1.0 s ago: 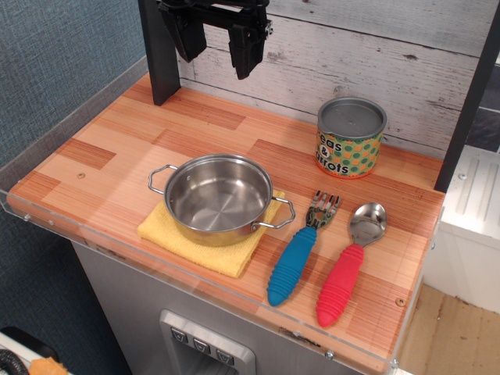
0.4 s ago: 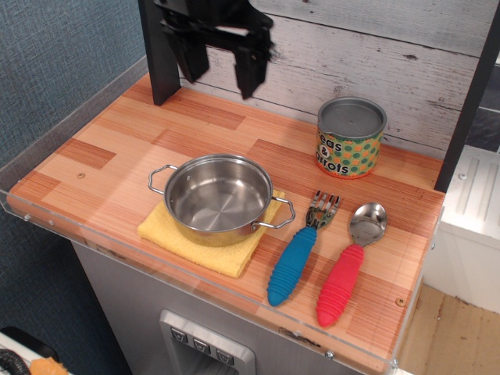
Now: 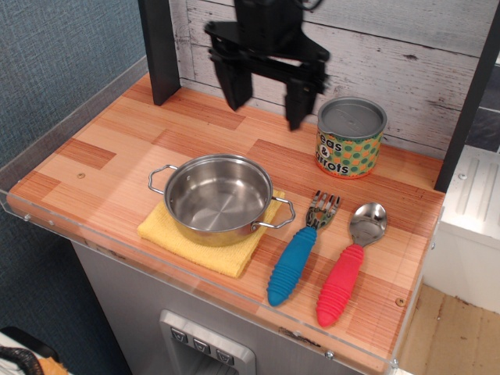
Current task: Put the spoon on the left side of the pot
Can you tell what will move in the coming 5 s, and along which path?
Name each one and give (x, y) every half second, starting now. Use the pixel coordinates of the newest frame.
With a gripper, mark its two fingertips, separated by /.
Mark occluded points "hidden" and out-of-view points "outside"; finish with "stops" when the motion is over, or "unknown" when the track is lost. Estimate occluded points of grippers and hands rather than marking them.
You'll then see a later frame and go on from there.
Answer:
spoon with red handle: (352, 264) (352, 264) (352, 264) (352, 264) (352, 264) (355, 265) (371, 272) (357, 243) (344, 215) (274, 181) (187, 157)
black robot gripper: (238, 108)/(295, 129) (286, 167)/(347, 199) (308, 216)/(366, 254) (320, 240)/(377, 281) (323, 255)/(375, 291) (328, 267)/(377, 299) (350, 277)/(378, 295) (337, 248)/(365, 264) (323, 220)/(352, 234) (254, 184)/(281, 197) (170, 156)/(195, 168)

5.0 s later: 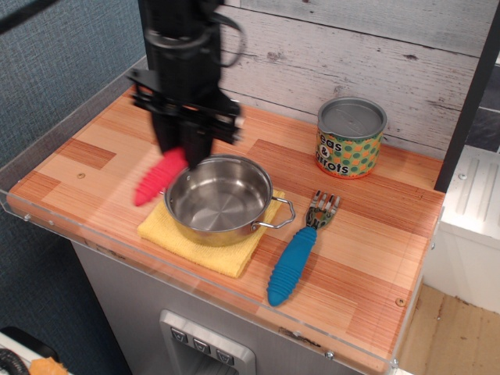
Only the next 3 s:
spoon with red handle: (187, 157) (136, 145) (120, 148) (123, 155) (123, 166) (123, 169) (124, 173)
black robot gripper: (170, 156)/(195, 168) (117, 149)/(141, 160) (102, 154)/(123, 164) (106, 160)/(127, 169) (106, 171)/(127, 180) (105, 171)/(130, 181) (98, 161)/(142, 177)

